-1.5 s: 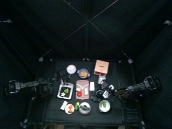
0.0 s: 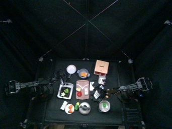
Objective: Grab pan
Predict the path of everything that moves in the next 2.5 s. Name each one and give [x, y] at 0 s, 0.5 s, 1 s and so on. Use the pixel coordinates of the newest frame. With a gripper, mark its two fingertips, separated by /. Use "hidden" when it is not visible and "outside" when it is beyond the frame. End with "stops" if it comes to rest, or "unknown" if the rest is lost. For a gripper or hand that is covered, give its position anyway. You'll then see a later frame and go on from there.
left gripper: [63, 85]/[65, 84] [64, 82]/[67, 80] [65, 78]/[69, 75] [67, 77]/[71, 75] [68, 76]/[71, 75] [68, 75]/[70, 74]
right gripper: [92, 100]/[91, 99] [88, 91]/[88, 89] [86, 86]/[86, 85] stops

